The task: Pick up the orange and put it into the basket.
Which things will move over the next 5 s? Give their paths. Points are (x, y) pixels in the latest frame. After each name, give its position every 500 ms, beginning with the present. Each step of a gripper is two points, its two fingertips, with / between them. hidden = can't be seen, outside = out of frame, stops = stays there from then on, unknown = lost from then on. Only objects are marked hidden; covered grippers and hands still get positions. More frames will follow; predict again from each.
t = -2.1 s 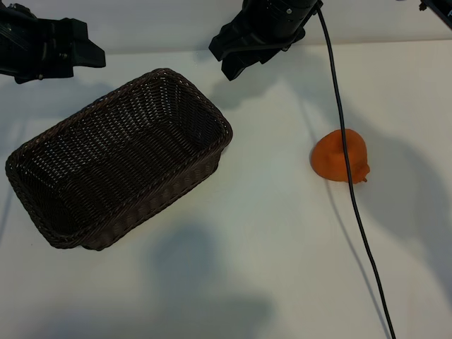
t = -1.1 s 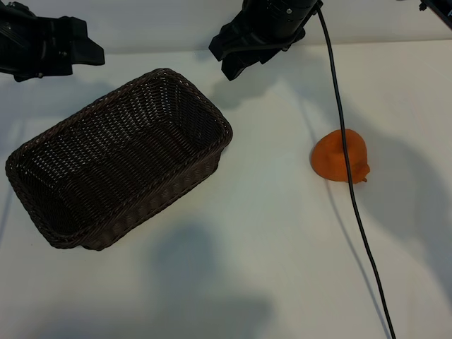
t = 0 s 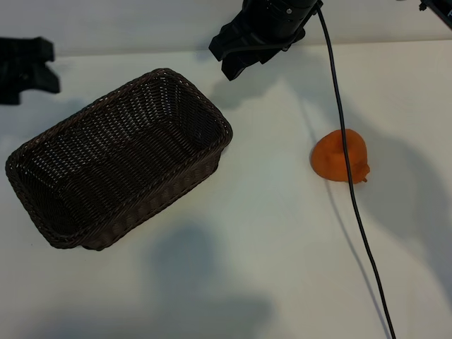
dark brown wicker basket: (119, 159) (119, 159) (119, 159) (119, 159) (119, 159) (119, 159) (124, 160) (140, 159) (166, 156) (170, 150) (181, 137)
robot's left gripper: (18, 97)/(55, 87) outside/(32, 159) outside/(27, 195) outside/(30, 189) (10, 212)/(45, 193) (28, 219)/(60, 200) (49, 210)/(58, 204) (67, 206)/(75, 202) (87, 178)/(95, 174) (90, 163)/(98, 160) (105, 147)/(112, 145)
robot's right gripper: (227, 74)/(255, 61) (231, 74)/(259, 60) (235, 76)/(262, 61) stops

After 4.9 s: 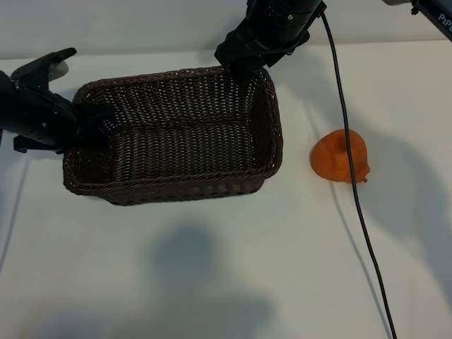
dark brown wicker basket: (174, 136) (202, 140) (201, 136) (205, 136) (210, 136) stops
robot's left gripper: (101, 147)/(108, 144) (133, 142)/(140, 141) (131, 143)/(138, 141) (125, 145)/(145, 139) (120, 144)/(149, 136) (106, 106)/(136, 98) (103, 93)/(134, 85) stops
robot's right gripper: (235, 79)/(262, 64) (235, 78)/(262, 64) (235, 78)/(262, 64) (235, 78)/(262, 64) (235, 78)/(262, 64) (243, 65)/(270, 49) (294, 23)/(325, 12) (320, 60)/(350, 50) (354, 87)/(383, 78) (356, 133)/(382, 126) (334, 149)/(358, 145)

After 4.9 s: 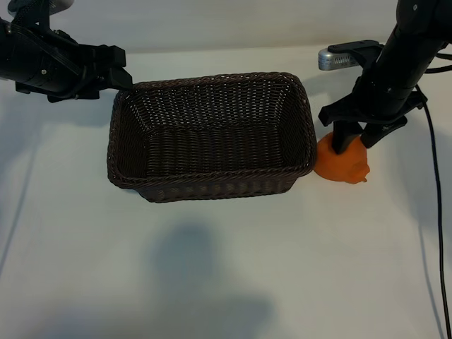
orange fruit: (340, 156) (340, 156) (342, 157) (343, 157) (351, 127) (342, 93) (282, 95) (239, 121) (240, 132) (241, 140) (239, 144)
robot's right gripper: (337, 151)/(362, 147) (331, 144)/(355, 139) (336, 157)/(357, 153) (345, 154)/(347, 154) (352, 123)/(354, 122) (362, 74)/(365, 73) (273, 82)/(275, 82) (238, 117)/(240, 116) (239, 129)/(241, 128) (239, 132)/(242, 131) (229, 140)/(251, 129)

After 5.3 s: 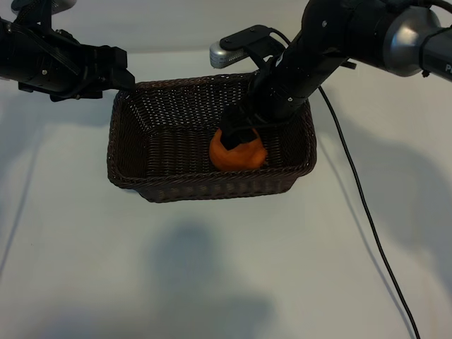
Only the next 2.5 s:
robot's right gripper: (226, 145)/(256, 130) (227, 109)/(257, 95) (238, 105)/(268, 91) (238, 106)/(269, 94) (240, 102)/(271, 90) (239, 99)/(270, 87)

